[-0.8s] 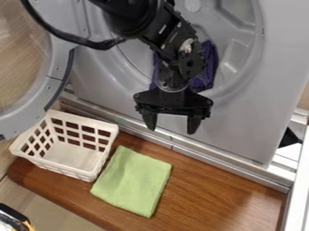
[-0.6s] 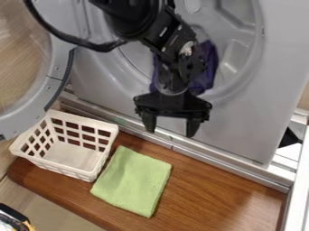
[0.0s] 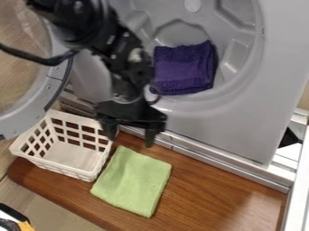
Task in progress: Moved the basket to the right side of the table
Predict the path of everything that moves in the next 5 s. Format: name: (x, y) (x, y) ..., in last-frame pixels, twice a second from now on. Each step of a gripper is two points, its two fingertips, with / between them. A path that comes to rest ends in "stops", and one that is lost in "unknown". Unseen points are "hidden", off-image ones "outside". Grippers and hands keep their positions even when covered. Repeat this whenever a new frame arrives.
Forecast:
white plastic basket: (66, 146) (66, 146) (66, 146) (66, 146) (63, 147) (65, 147) (96, 144) (144, 152) (193, 159) (212, 178) (216, 185)
black robot gripper: (112, 140)/(149, 147) (95, 143)/(129, 151) (92, 152)/(125, 160) (94, 159)/(114, 164) (96, 157)/(108, 161) (100, 153)/(109, 156) (132, 151)/(143, 154) (182, 163)/(196, 166) (232, 175)/(248, 179) (251, 197)/(267, 202) (247, 204)/(271, 215)

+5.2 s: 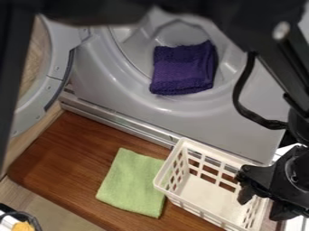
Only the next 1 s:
black robot gripper: (241, 203)/(273, 219) (243, 189)/(280, 205) (245, 174)/(288, 191)

